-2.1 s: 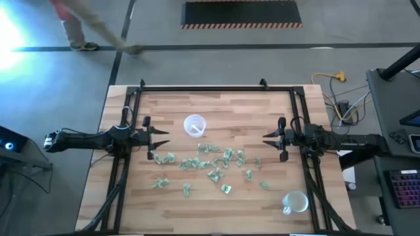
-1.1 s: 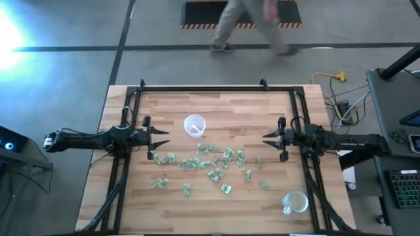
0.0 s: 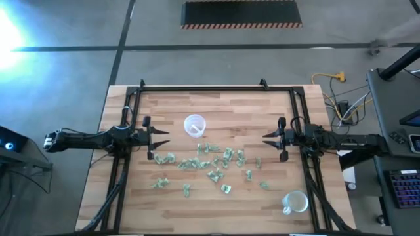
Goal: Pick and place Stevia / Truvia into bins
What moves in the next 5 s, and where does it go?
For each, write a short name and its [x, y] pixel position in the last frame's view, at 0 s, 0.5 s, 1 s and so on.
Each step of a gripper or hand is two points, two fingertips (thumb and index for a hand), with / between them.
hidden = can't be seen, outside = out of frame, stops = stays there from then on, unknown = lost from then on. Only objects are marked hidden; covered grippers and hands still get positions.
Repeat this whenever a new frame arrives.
robot's left gripper: [170, 135]/[170, 141] [170, 135]/[170, 141] [170, 135]/[170, 141] [169, 133]/[170, 139] [168, 130]/[169, 136] [169, 133]/[170, 139] [171, 141]/[170, 147] [176, 150]/[175, 156] [174, 152]/[174, 158] [173, 154]/[173, 159] [172, 157]/[172, 161]

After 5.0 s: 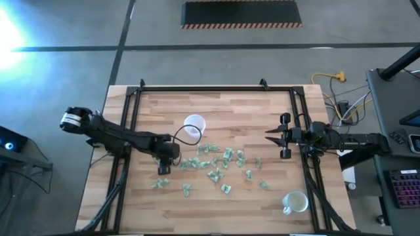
robot's left gripper: [172, 157]/[172, 161] [175, 158]/[175, 159] [187, 136]/[187, 136] [190, 122]/[190, 123] [190, 120]/[192, 126] [174, 144]/[174, 151] [168, 156]/[169, 163] [168, 159]/[168, 162] [180, 135]/[180, 136] [193, 120]/[193, 121] [194, 121]/[194, 124]
robot's right gripper: [265, 137]/[265, 133] [265, 137]/[265, 133] [265, 136]/[265, 133] [265, 137]/[265, 133] [263, 136]/[263, 133] [258, 137]/[258, 134] [254, 142]/[253, 138] stops

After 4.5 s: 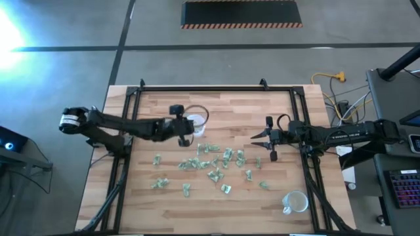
green sweetener packet: [229, 152] [229, 152] [229, 152] [229, 152] [229, 152] [229, 152] [214, 139] [199, 127] stops
robot's left gripper: [193, 120]/[193, 121] [194, 121]/[194, 124] [195, 120]/[195, 127] [192, 122]/[193, 129] [192, 125]/[192, 132] [192, 127]/[193, 134] [182, 125]/[184, 132] [179, 126]/[181, 133] stops
robot's right gripper: [251, 143]/[250, 139] [251, 143]/[250, 139] [242, 147]/[242, 143] [232, 154]/[231, 150] [233, 155]/[233, 152] [232, 154]/[232, 154] [213, 139]/[213, 139] [200, 126]/[200, 126] [199, 125]/[199, 123] [209, 139]/[208, 134] [216, 149]/[214, 145]

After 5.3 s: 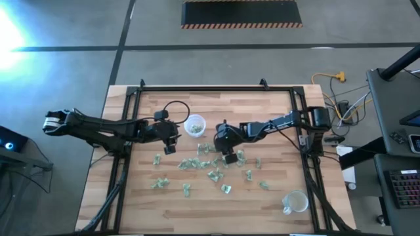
green sweetener packet: [214, 148] [215, 148] [213, 144] [204, 131] [198, 124] [196, 126] stops
green sweetener packet: [182, 164] [182, 164] [182, 164] [182, 164] [182, 164] [182, 164] [182, 164] [182, 164] hidden [183, 163] [188, 145]
robot's left gripper: [179, 127]/[181, 134] [179, 127]/[181, 134] [179, 127]/[181, 134] [179, 127]/[181, 134] [179, 127]/[181, 134] [179, 127]/[180, 134] [182, 143]/[183, 149] [182, 157]/[183, 164] [183, 160]/[184, 164] [184, 158]/[184, 158] [189, 137]/[189, 137]
robot's right gripper: [217, 151]/[215, 146] [217, 151]/[215, 147] [218, 147]/[218, 147] [206, 129]/[206, 129] [198, 124]/[198, 124] [197, 127]/[196, 123] [213, 144]/[211, 138] [227, 153]/[225, 148] [232, 150]/[231, 146] [232, 150]/[231, 147] [230, 156]/[229, 152]

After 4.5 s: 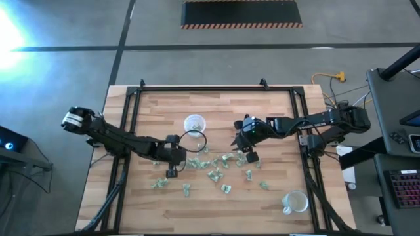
green sweetener packet: [183, 163] [188, 145] [193, 127] [195, 127] stops
green sweetener packet: [227, 156] [227, 156] [227, 156] [227, 156] [227, 156] [222, 151] [210, 139] [199, 128] stops
robot's left gripper: [184, 158]/[184, 158] [189, 137]/[189, 137] [191, 124]/[191, 124] [192, 121]/[193, 125] [192, 121]/[193, 127] [188, 128]/[189, 133] [180, 142]/[182, 147] [176, 148]/[177, 154] [175, 150]/[177, 155] [160, 148]/[163, 153] [157, 155]/[160, 159]
robot's right gripper: [232, 150]/[231, 147] [230, 156]/[229, 152] [228, 158]/[226, 151] [229, 159]/[227, 151] [230, 156]/[228, 151] [228, 147]/[228, 147] [214, 129]/[214, 129] [197, 125]/[197, 125] [195, 126]/[195, 123] [213, 131]/[212, 125] [229, 136]/[228, 130]

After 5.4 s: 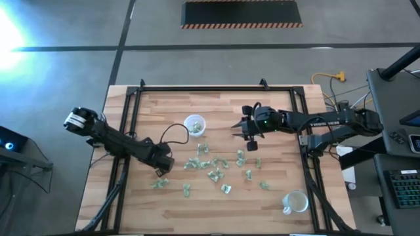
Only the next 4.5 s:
green sweetener packet: [240, 155] [240, 155] [240, 155] [240, 155] [240, 155] [236, 152] [230, 146] [223, 141] [211, 129] [200, 123]
hand on the left: outside outside outside outside outside outside outside [170, 18]/[169, 24] [104, 58]/[105, 64] [63, 145]/[66, 151]
robot's left gripper: [158, 157]/[160, 160] [174, 149]/[174, 149] [191, 126]/[191, 127] [192, 118]/[193, 121] [192, 117]/[194, 122] [192, 117]/[193, 122] [192, 117]/[193, 122] [192, 117]/[193, 122] [179, 118]/[181, 122] [179, 139]/[181, 144]
robot's right gripper: [232, 134]/[232, 129] [232, 135]/[232, 130] [233, 135]/[232, 130] [234, 143]/[233, 138] [238, 157]/[237, 153] [239, 158]/[238, 155] [237, 156]/[237, 156] [225, 144]/[225, 144] [209, 125]/[209, 125] [201, 123]/[201, 123]

